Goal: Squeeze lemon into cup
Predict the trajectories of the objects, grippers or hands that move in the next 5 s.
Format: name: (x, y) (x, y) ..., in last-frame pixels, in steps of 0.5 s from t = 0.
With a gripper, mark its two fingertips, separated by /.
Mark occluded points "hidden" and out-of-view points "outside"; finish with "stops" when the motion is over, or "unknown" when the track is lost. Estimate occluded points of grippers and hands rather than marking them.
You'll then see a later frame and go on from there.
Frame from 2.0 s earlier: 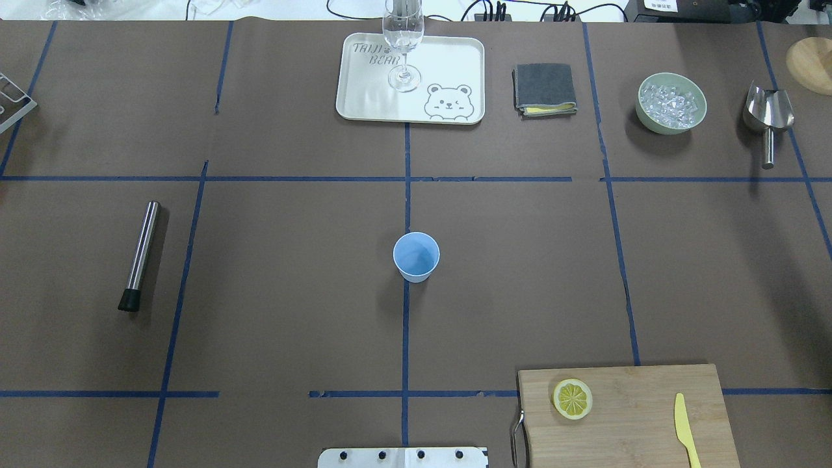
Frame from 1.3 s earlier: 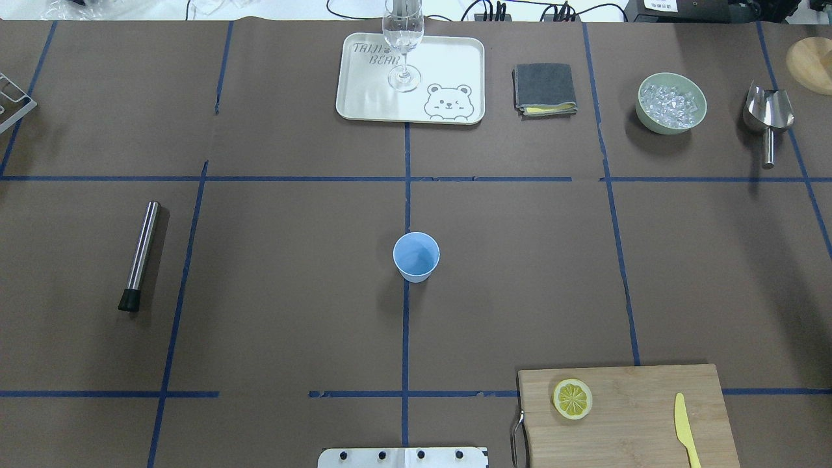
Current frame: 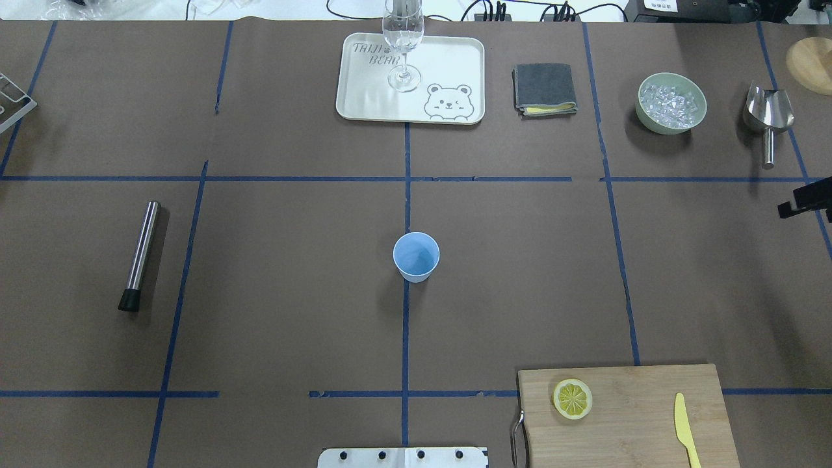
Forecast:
lemon slice: (572, 398) (572, 398) (572, 398) (572, 398) (572, 398) (572, 398) (572, 398) (572, 397) (573, 395) (560, 378) (546, 361)
robot's right gripper: (739, 235)/(784, 240) (630, 308)/(678, 310) (586, 358)/(636, 358) (550, 383)/(604, 383) (545, 395)/(600, 395) (547, 399)/(601, 399) (550, 400)/(599, 401) (555, 399)/(596, 399) (559, 397)/(593, 398) (565, 395)/(588, 395) (565, 386)/(588, 387)

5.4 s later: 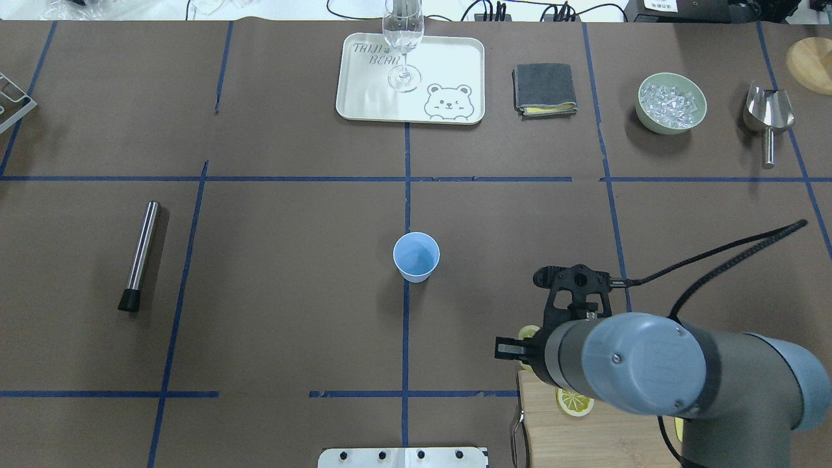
lemon slice: (534, 346) hidden hidden hidden hidden hidden (416, 257) stops
robot's left gripper: outside outside outside outside outside outside outside outside outside/(46, 173) (79, 191)/(126, 196) (117, 219)/(161, 225)
robot's right gripper: (518, 352)/(541, 354) (441, 275)/(466, 280) (407, 255)/(432, 260) (403, 251)/(428, 257) (402, 248)/(431, 255) (401, 248)/(433, 255) (399, 247)/(435, 256) (398, 247)/(440, 257) (453, 237)/(507, 249) (569, 219)/(624, 224) (638, 212)/(694, 210)

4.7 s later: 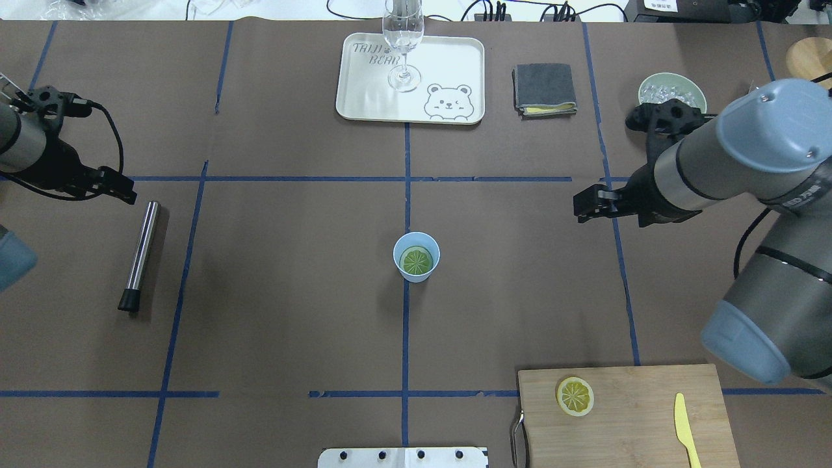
steel muddler with black tip: (140, 256) (140, 256) (140, 256) (140, 253) (174, 213) (250, 161) (320, 161) (364, 179) (389, 186) (398, 192) (408, 198)
robot's left gripper: (104, 206)/(149, 211) (120, 225)/(161, 231) (129, 231)/(158, 235) (145, 227)/(159, 229) (175, 188)/(189, 190) (249, 124)/(265, 125) (312, 127)/(330, 128) (356, 150)/(375, 153) (377, 156)/(395, 159) (391, 165)/(409, 169) (404, 174)/(421, 179)
robot's right gripper: (614, 214)/(669, 214) (641, 213)/(697, 210) (641, 214)/(697, 212) (640, 213)/(696, 211) (651, 201)/(707, 201) (675, 183)/(733, 188) (689, 178)/(747, 183) (695, 175)/(753, 182) (697, 175)/(756, 182) (699, 174)/(757, 181) (726, 176)/(783, 182)

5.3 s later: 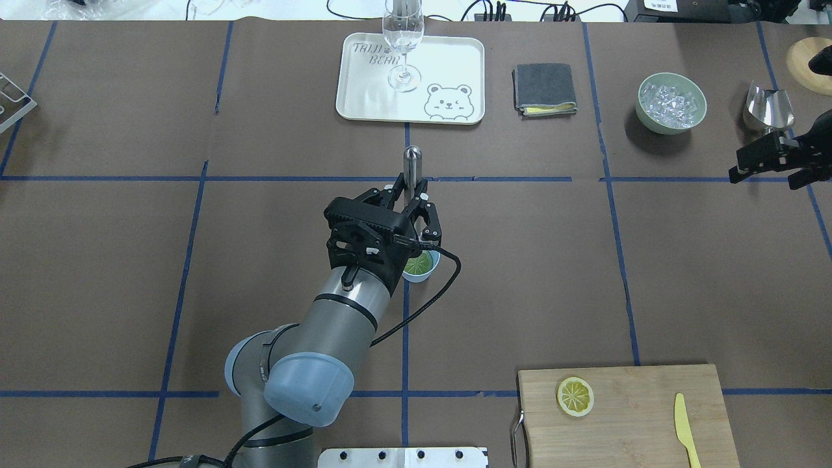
steel muddler with black tip: (413, 202) (417, 211) (420, 220) (425, 217) (405, 181) (366, 123) (290, 140) (209, 169) (137, 200) (109, 208) (116, 215)
robot's left gripper: (407, 177)/(424, 182) (413, 190)/(430, 195) (417, 203)/(433, 208) (422, 199)/(439, 204) (426, 169)/(444, 176) (366, 90)/(385, 97) (281, 94)/(297, 101) (200, 123)/(214, 129) (141, 174)/(156, 176) (98, 185)/(114, 185) (110, 188)/(125, 189)

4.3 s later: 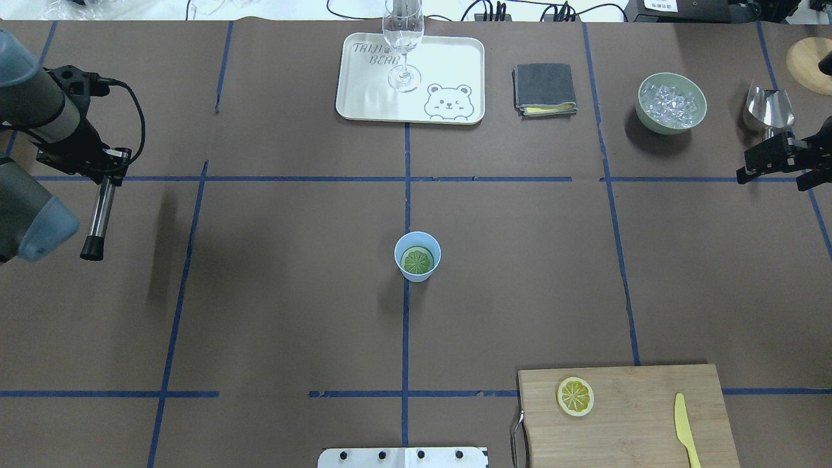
steel muddler with black tip: (105, 205) (113, 212) (124, 224) (137, 238) (136, 241) stops
robot's left gripper: (107, 182)/(122, 183) (100, 186)/(116, 187) (131, 203)/(146, 204) (141, 216)/(155, 217) (138, 218)/(152, 219) (133, 223)/(148, 224) (134, 222)/(148, 223) (127, 219)/(157, 221) (108, 194)/(157, 200) outside/(45, 139) outside
robot's right gripper: (741, 178)/(798, 184) (741, 177)/(797, 183) (741, 177)/(797, 182) (741, 177)/(797, 183) (741, 177)/(797, 182) (741, 177)/(797, 182) (741, 177)/(797, 183) (740, 176)/(797, 182) (748, 173)/(805, 177) (806, 167)/outside outside

